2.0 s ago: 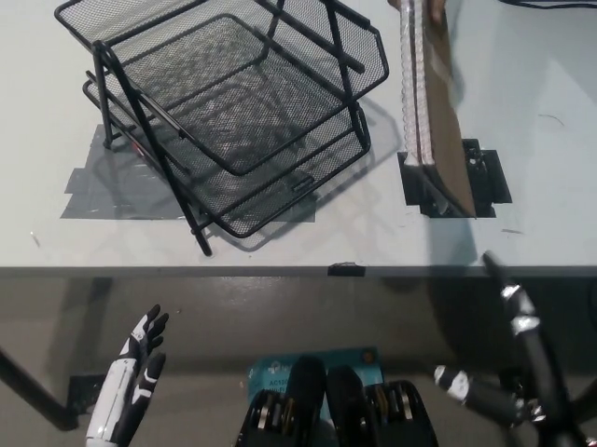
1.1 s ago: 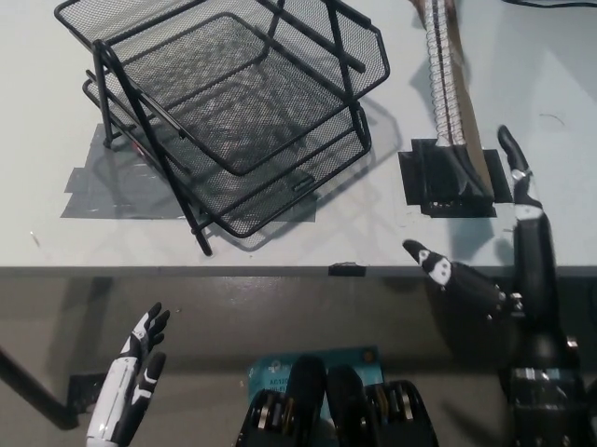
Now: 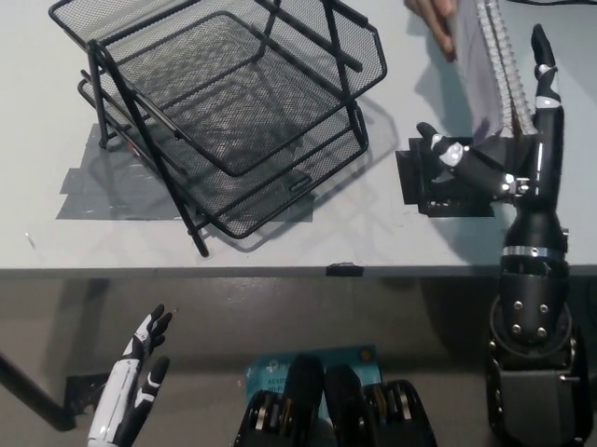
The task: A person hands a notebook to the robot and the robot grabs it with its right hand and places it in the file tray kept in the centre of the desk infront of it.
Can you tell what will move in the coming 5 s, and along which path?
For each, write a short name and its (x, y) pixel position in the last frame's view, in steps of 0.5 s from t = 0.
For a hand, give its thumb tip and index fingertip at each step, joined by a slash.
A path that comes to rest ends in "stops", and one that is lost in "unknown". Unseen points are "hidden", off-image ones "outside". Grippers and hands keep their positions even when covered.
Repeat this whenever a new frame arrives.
brown spiral notebook: (493, 76) (450, 80) (480, 79) (500, 69) (561, 31) (544, 26) (406, 49) (344, 78) (323, 73) (310, 28) (307, 16)
left robot hand: (165, 359)/(161, 305) (165, 358)/(161, 305) (161, 357)/(161, 304) (162, 357)/(162, 304) (162, 357)/(163, 304) (163, 358)/(165, 305) (169, 363)/(171, 311) (173, 368)/(175, 316) (174, 369)/(177, 316) stops
right robot hand: (419, 125)/(538, 25) (378, 131)/(481, 34) (456, 115)/(508, 96) (483, 97)/(535, 85) (549, 46)/(585, 34) (523, 33)/(568, 20) (452, 94)/(448, 73) (387, 109)/(368, 98) (364, 102)/(345, 92) (354, 56)/(338, 41) (353, 52)/(339, 29)
human hand: (450, 13)/(451, 58) (413, 15)/(419, 58) (431, 23)/(436, 60) (433, 28)/(439, 64) outside outside outside outside outside outside outside

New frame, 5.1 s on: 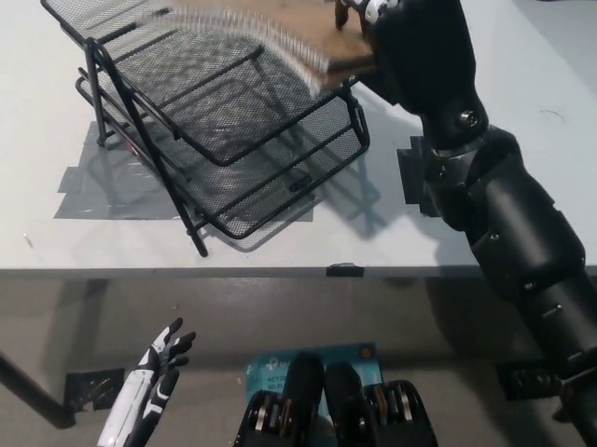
brown spiral notebook: (306, 14) (302, 53) (285, 72) (254, 39) (243, 36) (242, 37) (249, 41) (256, 39) (251, 49) (251, 53) (250, 54)
left robot hand: (176, 371)/(181, 318) (178, 368)/(182, 316) (177, 366)/(181, 314) (178, 364)/(182, 313) (178, 364)/(183, 312) (181, 365)/(186, 314) (182, 365)/(186, 315) (187, 365)/(188, 315) (191, 361)/(189, 312) (191, 353)/(191, 306) (189, 350)/(186, 302)
right robot hand: (353, 51)/(340, 26) (345, 79)/(330, 63) (331, 95)/(312, 77) (291, 61)/(249, 13) (275, 58)/(249, 33) (278, 70)/(237, 0) (291, 91)/(255, 0) (322, 92)/(306, 0) (350, 92)/(341, 2) (391, 88)/(383, 7) (479, 141)/(475, 41)

